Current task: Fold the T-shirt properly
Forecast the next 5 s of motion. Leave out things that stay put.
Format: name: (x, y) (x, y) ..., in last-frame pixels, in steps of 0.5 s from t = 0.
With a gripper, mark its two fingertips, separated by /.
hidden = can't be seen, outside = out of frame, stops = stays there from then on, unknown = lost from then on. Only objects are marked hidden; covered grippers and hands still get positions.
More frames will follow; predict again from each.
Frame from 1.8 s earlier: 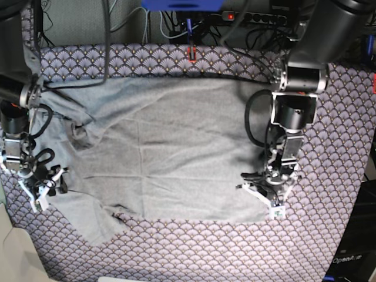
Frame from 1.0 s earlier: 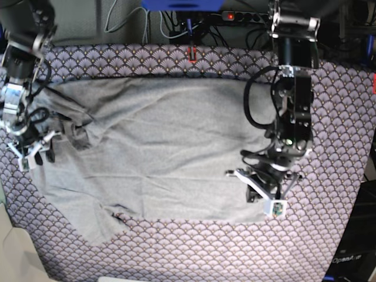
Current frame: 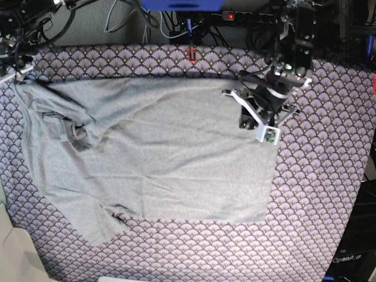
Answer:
robot's left gripper: (247, 126)/(240, 125) (255, 120)/(236, 115) (254, 118)/(236, 114) (254, 115)/(236, 111) (254, 116)/(236, 112) (253, 115)/(235, 111) (252, 99)/(234, 94) (285, 81)/(269, 83) (281, 90)/(267, 94) (277, 95)/(263, 100) (266, 104)/(264, 104)
robot's right gripper: (18, 80)/(2, 73) (28, 80)/(12, 73) (40, 72)/(23, 64) (45, 84)/(28, 76) (40, 99)/(26, 90) (38, 97)/(29, 92) (38, 97)/(37, 96) stops

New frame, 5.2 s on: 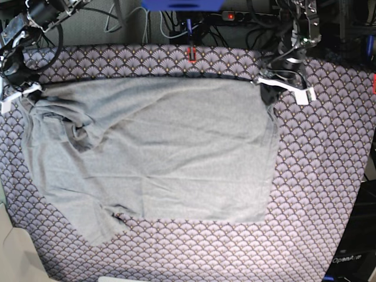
grey T-shirt: (150, 150) (151, 148) (153, 141) (155, 136) (155, 134) stops
robot's left gripper: (266, 103)/(264, 103) (277, 92)/(275, 93) (292, 91)/(291, 91) (299, 89)/(298, 90) (301, 86)/(299, 86) (302, 84)/(300, 85) (312, 79)/(295, 83) (312, 83)/(295, 87) (312, 83)/(295, 87) (312, 87)/(295, 91) (313, 87)/(296, 91)
robot's right gripper: (38, 96)/(37, 95) (37, 90)/(36, 89) (35, 81)/(34, 81) (34, 67)/(33, 67) (34, 64)/(33, 63) (29, 59)/(23, 55) (26, 46)/(20, 42) (16, 85)/(7, 83) (50, 78)/(40, 81) (43, 102)/(33, 105) (47, 80)/(36, 83)

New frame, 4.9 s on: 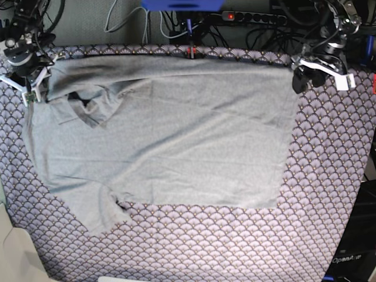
robot's right gripper: (47, 85)/(36, 89) (50, 83)/(40, 86) (76, 93)/(66, 99) (76, 101)/(66, 107) (84, 96)/(74, 102) (93, 106)/(92, 107) (88, 128)/(87, 129) (94, 114)/(83, 123) (93, 113)/(87, 119) (93, 132)/(92, 133) (106, 143)/(105, 144)

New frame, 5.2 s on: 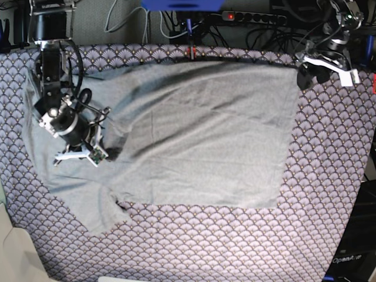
robot's left gripper: (317, 83)/(301, 87) (317, 83)/(301, 88) (316, 87)/(300, 91) (317, 88)/(301, 92) (320, 95)/(303, 99) (323, 101)/(306, 105) (323, 100)/(306, 104) (325, 120)/(305, 123) (328, 157)/(308, 160) (305, 208)/(284, 213) (289, 200)/(270, 204)
robot's right gripper: (104, 154)/(103, 154) (101, 135)/(100, 135) (73, 152)/(72, 153) (86, 126)/(85, 127) (72, 146)/(71, 147) (81, 129)/(80, 129) (90, 117)/(69, 131) (45, 143)/(22, 152) (53, 150)/(30, 157) (72, 187)/(52, 195) (76, 200)/(58, 207)

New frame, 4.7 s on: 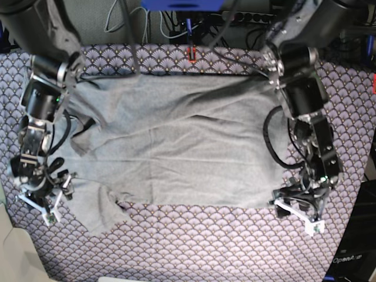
robot's left gripper: (296, 211)/(276, 215) (282, 199)/(264, 203) (282, 204)/(264, 209) (277, 198)/(260, 203) (266, 197)/(265, 197) (267, 195)/(266, 195) (268, 194)/(268, 194) (270, 192)/(269, 193) (276, 186)/(276, 187) (289, 184)/(289, 184) (289, 185)/(289, 185)
robot's right gripper: (71, 197)/(51, 204) (78, 201)/(59, 208) (80, 187)/(61, 194) (80, 184)/(61, 191) (81, 178)/(63, 185) (78, 200)/(59, 207) (86, 182)/(68, 187) (80, 186)/(62, 191) (63, 184)/(45, 187) (63, 185)/(46, 188) (75, 186)/(57, 189)

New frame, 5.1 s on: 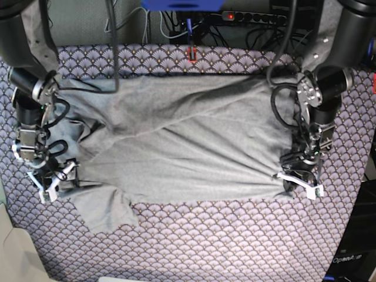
grey T-shirt: (163, 141) (166, 142) (166, 142) (164, 138) (161, 136) (158, 134) (159, 130) (160, 127) (157, 118) (157, 111) (157, 108)
robot's left gripper: (289, 185)/(289, 185) (289, 184)/(289, 184) (289, 184)/(289, 184) (288, 185)/(287, 185) (274, 187)/(274, 187) (258, 180)/(258, 180) (286, 171)/(285, 171) (291, 177)/(290, 177) (296, 149)/(295, 149) (295, 134)/(295, 134) (296, 130)/(295, 130)
robot's right gripper: (80, 186)/(62, 189) (90, 182)/(75, 185) (79, 189)/(78, 189) (70, 183)/(68, 183) (62, 169)/(60, 169) (56, 164)/(55, 164) (58, 170)/(56, 170) (54, 162)/(52, 162) (51, 137)/(50, 137) (45, 118)/(43, 119) (29, 98)/(28, 98)

